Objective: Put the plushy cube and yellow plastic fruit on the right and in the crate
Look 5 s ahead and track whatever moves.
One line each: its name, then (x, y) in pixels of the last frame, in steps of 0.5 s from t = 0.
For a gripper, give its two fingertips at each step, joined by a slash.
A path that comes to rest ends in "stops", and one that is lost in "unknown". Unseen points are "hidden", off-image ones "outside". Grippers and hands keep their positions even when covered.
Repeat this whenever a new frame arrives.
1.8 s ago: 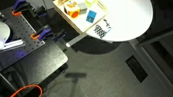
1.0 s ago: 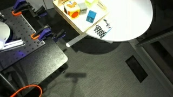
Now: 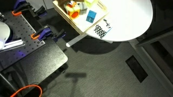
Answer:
black and white patterned plush cube: (103, 29) (103, 29) (103, 29) (103, 29) (103, 29) (103, 29) (103, 29) (102, 29) (103, 27) (108, 18) (105, 11)
black two-finger gripper: outside outside outside outside (102, 15)/(111, 26) (101, 17)/(110, 29) (99, 21)/(108, 32) (99, 24)/(105, 32) (102, 24)/(105, 27) (107, 14)/(110, 17) (104, 7)/(108, 10)

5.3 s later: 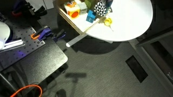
black and white patterned plush cube: (103, 6) (100, 8) (99, 9) (98, 9) stops
black two-finger gripper: (102, 3)/(106, 6) (97, 1)/(106, 9) (100, 1)/(111, 10) (105, 1)/(117, 10) (109, 2)/(122, 11) (110, 9)/(121, 19) (109, 13)/(120, 22) (108, 14)/(118, 24) (108, 15)/(118, 24) (108, 16)/(118, 24) (107, 15)/(117, 24)

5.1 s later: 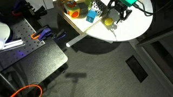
yellow plastic lemon: (108, 22) (109, 22) (109, 22) (110, 23) (111, 24) (113, 20) (114, 16) (112, 8) (104, 3) (98, 1) (92, 1)
black two-finger gripper: (107, 15)/(116, 23) (107, 16)/(116, 25) (107, 18)/(116, 26) (107, 20)/(115, 27) (107, 22)/(113, 27) (109, 19)/(115, 24) (111, 15)/(116, 20) (108, 7)/(114, 12) (101, 2)/(107, 7) (94, 1)/(101, 5) (89, 0)/(95, 3)

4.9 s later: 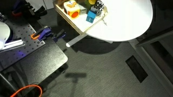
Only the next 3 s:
yellow plastic lemon: (92, 0) (87, 2) (82, 4) stops

